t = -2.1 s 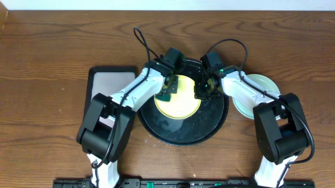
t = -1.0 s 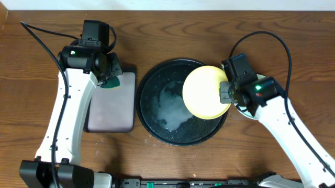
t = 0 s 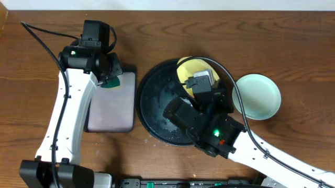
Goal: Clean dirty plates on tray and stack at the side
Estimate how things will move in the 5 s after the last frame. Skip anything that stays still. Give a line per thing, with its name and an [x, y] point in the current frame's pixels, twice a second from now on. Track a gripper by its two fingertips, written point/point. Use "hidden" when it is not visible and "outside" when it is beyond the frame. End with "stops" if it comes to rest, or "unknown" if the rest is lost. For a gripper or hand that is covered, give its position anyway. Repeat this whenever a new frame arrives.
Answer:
yellow plate: [199, 80] [195, 82] [199, 94] [224, 92] [261, 89] [256, 96] stops
green and yellow sponge: [109, 78] [109, 78] [110, 78] [110, 79] [110, 79] [109, 83] [103, 89] [111, 92] [115, 95] stops
robot's left gripper: [107, 71]/[108, 70] [107, 71]/[109, 70] [108, 71]/[110, 71] [108, 71]/[110, 71] [108, 72]/[110, 72] [108, 76]/[109, 75] [102, 83]/[103, 83] [109, 93]/[116, 91] [103, 94]/[120, 90] [95, 80]/[115, 76] [95, 80]/[116, 76]
robot's right gripper: [220, 80]/[220, 80] [217, 78]/[217, 78] [213, 94]/[213, 94] [262, 92]/[262, 92] [286, 98]/[286, 98] [275, 98]/[288, 105] [258, 77]/[284, 86] [250, 81]/[276, 88] [250, 83]/[277, 90] [262, 80]/[292, 87] [261, 83]/[292, 89]

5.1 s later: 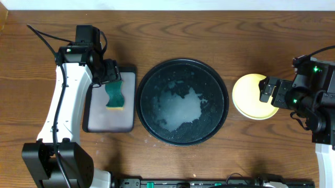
robot's left gripper: [95, 80]/[116, 76] [95, 81]/[116, 76] [95, 81]/[116, 76] [95, 81]/[116, 76] [95, 81]/[116, 76] [95, 81]/[116, 76] [95, 81]/[116, 76] [79, 76]/[103, 70] [71, 90]/[96, 84] [81, 106]/[103, 101] [85, 109]/[106, 105]
robot's right gripper: [261, 83]/[292, 89] [256, 73]/[289, 72] [243, 103]/[272, 100] [242, 108]/[270, 106] stops

